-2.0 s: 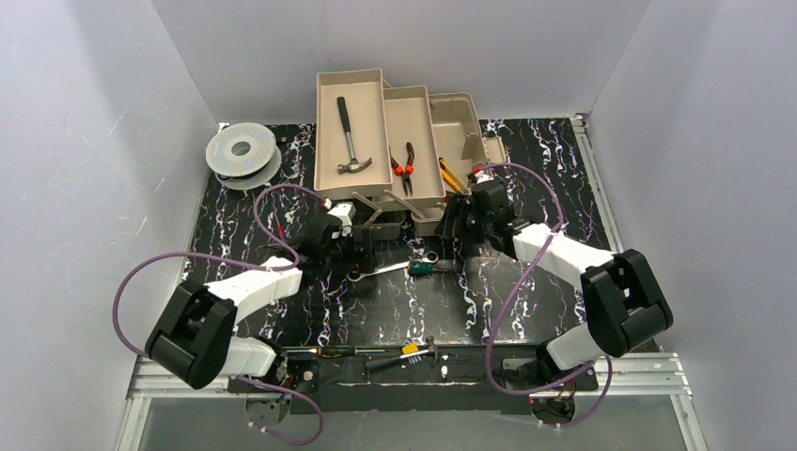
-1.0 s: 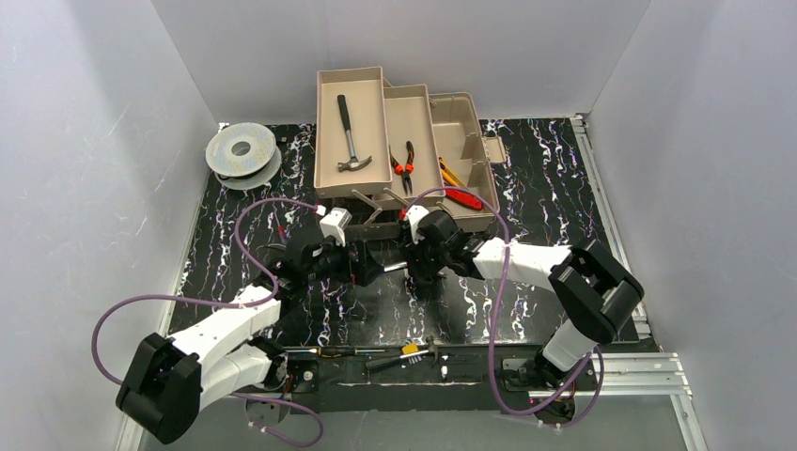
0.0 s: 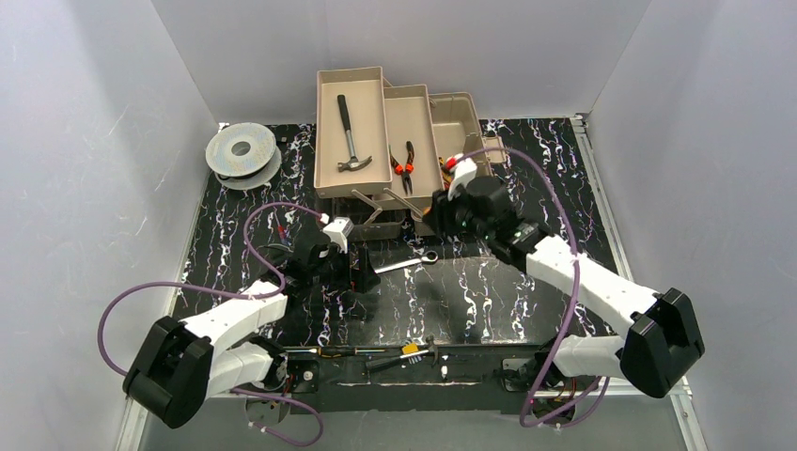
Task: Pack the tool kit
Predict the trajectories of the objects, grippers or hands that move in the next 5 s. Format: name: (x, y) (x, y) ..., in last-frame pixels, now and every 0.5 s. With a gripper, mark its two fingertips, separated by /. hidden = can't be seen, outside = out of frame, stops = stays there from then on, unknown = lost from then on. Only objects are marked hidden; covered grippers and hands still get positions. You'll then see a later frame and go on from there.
silver wrench: (392, 265) (392, 265) (392, 265) (392, 265) (392, 265) (392, 265) (392, 265) (392, 265) (392, 265) (405, 280) (405, 280)
orange hex key set: hidden hidden hidden hidden (331, 258) (331, 258) (331, 258) (331, 258) (331, 258) (350, 298) (350, 298)
black pliers: hidden hidden hidden hidden hidden (299, 264) (299, 264) (299, 264) (299, 264) (306, 284) (328, 264)
robot's left gripper: (354, 273)/(380, 280) (353, 276)/(380, 281) (352, 276)/(379, 282) (352, 266)/(381, 275) (291, 277)/(326, 264) (282, 289)/(310, 264) (287, 299)/(312, 272) (280, 294)/(292, 263) (288, 298)/(293, 274) (285, 288)/(285, 286) (285, 266)/(285, 264)
robot's right gripper: (425, 217)/(437, 212) (454, 169)/(467, 171) (450, 172)/(472, 179) (457, 193)/(478, 197) (460, 219)/(480, 223) (459, 224)/(479, 227) (459, 225)/(479, 228) (460, 225)/(478, 228) (461, 226)/(480, 228) (463, 227)/(482, 229) (435, 246)/(451, 240)

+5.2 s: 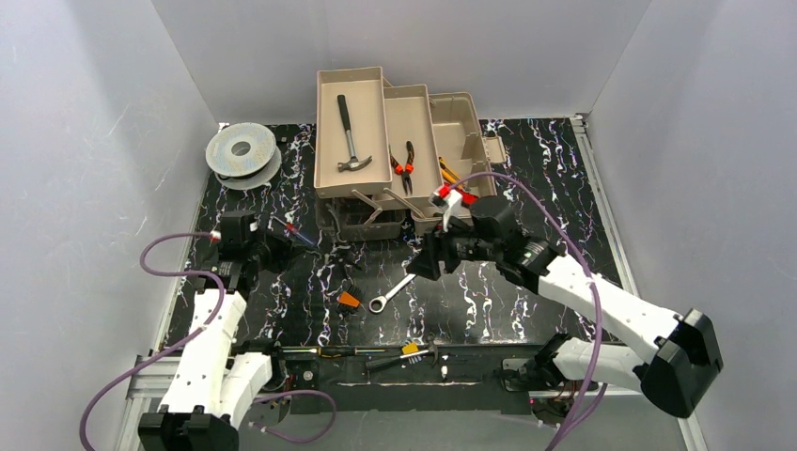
black pliers: (336, 255) (363, 249) (399, 229) (442, 201) (464, 189) (454, 178) (450, 168) hidden hidden hidden hidden
robot's left gripper: (306, 246)/(306, 245) (340, 240)/(340, 238) (332, 250)/(349, 227) (328, 261)/(354, 249) (329, 281)/(359, 274) (329, 286)/(360, 280) (330, 287)/(361, 282) (331, 290)/(362, 286) (325, 284)/(357, 282) (338, 292)/(355, 292) (342, 304)/(353, 304)
robot's right gripper: (406, 267)/(419, 255) (365, 254)/(379, 240) (374, 240)/(377, 238) (479, 179)/(482, 179) (462, 182)/(465, 183) (449, 162)/(451, 163) (440, 157)/(450, 162) (454, 148)/(471, 155) (452, 201)/(470, 202) (443, 236)/(461, 234) (442, 236)/(459, 233)

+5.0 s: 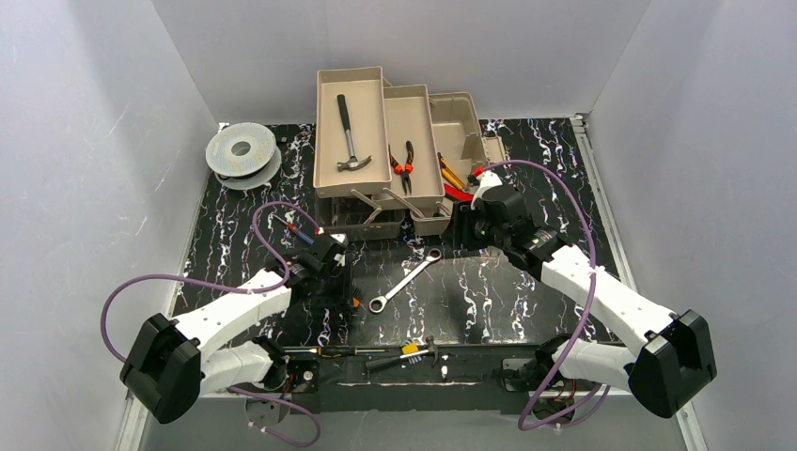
orange hex key set: (350, 298) (350, 298) hidden hidden (351, 295) (359, 287) hidden hidden hidden (422, 137) (422, 137)
robot's left gripper: (343, 304)/(353, 304) (330, 310)/(353, 311) (332, 297)/(365, 304) (336, 298)/(362, 305) (344, 299)/(359, 303) (366, 270)/(381, 273) (413, 197)/(428, 200) (418, 146)/(432, 148) (412, 121)/(437, 127) (411, 101)/(441, 111) (368, 118)/(402, 125)
robot's right gripper: (442, 236)/(459, 233) (442, 235)/(459, 233) (440, 237)/(457, 234) (439, 234)/(456, 231) (438, 234)/(455, 231) (439, 233)/(456, 230) (456, 218)/(474, 216) (465, 214)/(483, 213) (466, 214)/(484, 212) (465, 215)/(483, 214) (442, 171)/(460, 172)

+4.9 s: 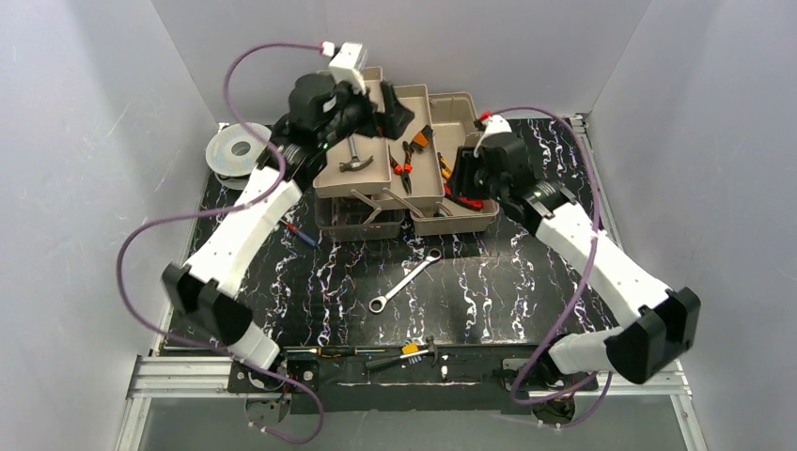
small black-handled hammer: (400, 359) (400, 359) (400, 359) (400, 359) (400, 359) (400, 359) (400, 359) (400, 359) (400, 359) (401, 352) (413, 298)
robot's left gripper: (380, 103)/(413, 111) (324, 165)/(361, 169) (280, 190)/(321, 194) (275, 199)/(318, 204) (275, 200)/(317, 206) (277, 203)/(319, 208) (305, 227)/(341, 237) (323, 268)/(354, 273) (293, 252)/(329, 247) (277, 249)/(314, 242) (273, 248)/(311, 241)
robot's right gripper: (448, 182)/(465, 182) (424, 139)/(438, 144) (422, 140)/(433, 148) (422, 135)/(432, 143) (409, 113)/(416, 117) (413, 118)/(423, 121) (438, 179)/(453, 178) (421, 298)/(431, 284) (392, 348)/(394, 324) (388, 366)/(387, 342) (389, 350)/(389, 348)

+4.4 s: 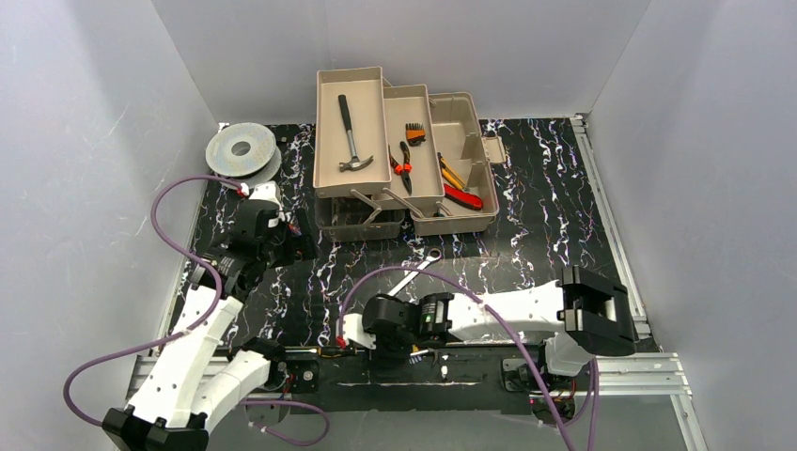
small black-handled hammer: (400, 359) (412, 305) (424, 251) (452, 183) (462, 168) (453, 179) stops
blue and red screwdriver: (294, 232) (294, 232) (294, 232) (294, 232) (294, 232) (294, 232) (294, 232) (294, 232) (293, 236) (286, 224) (274, 182)
robot's left gripper: (278, 249)/(315, 242) (273, 248)/(311, 242) (272, 242)/(311, 237) (278, 239)/(316, 235) (279, 237)/(317, 235) (292, 247)/(328, 248) (273, 261)/(305, 243) (280, 254)/(299, 229) (290, 252)/(302, 232) (294, 245)/(296, 241) (272, 185)/(275, 181)
robot's right gripper: (387, 363)/(387, 340) (390, 353)/(390, 351) (401, 266)/(402, 263) (446, 173)/(449, 172) (457, 157)/(460, 157) (447, 161)/(469, 163) (461, 188)/(481, 189) stops

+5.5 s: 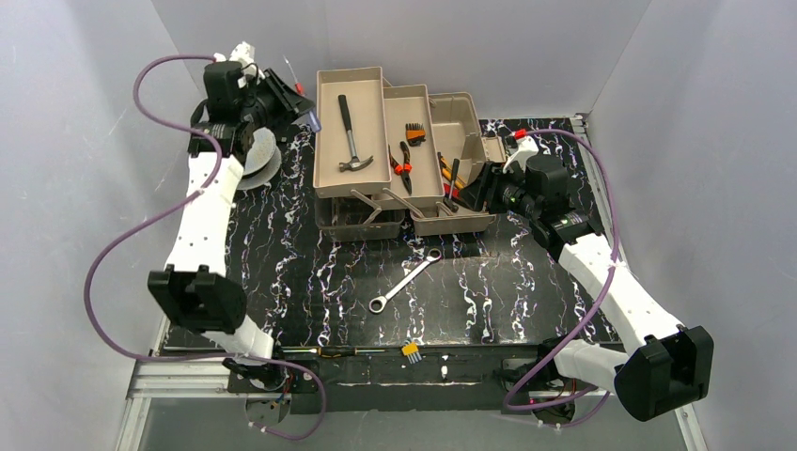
blue and red screwdriver: (303, 98) (325, 108) (336, 116) (334, 131) stops
robot's left gripper: (307, 105)/(311, 103) (331, 107)/(335, 105) (338, 123)/(343, 122) (323, 129)/(335, 127) (317, 122)/(351, 116) (271, 141)/(309, 129) (264, 214)/(295, 196) (295, 234)/(320, 214) (314, 236)/(330, 215) (313, 229)/(327, 211) (314, 226)/(329, 207)
robot's right gripper: (459, 191)/(476, 191) (460, 191)/(477, 191) (460, 191)/(477, 191) (460, 191)/(477, 191) (460, 191)/(477, 191) (466, 189)/(484, 190) (478, 193)/(497, 195) (471, 213)/(487, 215) (472, 221)/(489, 224) (470, 223)/(486, 225) (451, 244)/(467, 240)

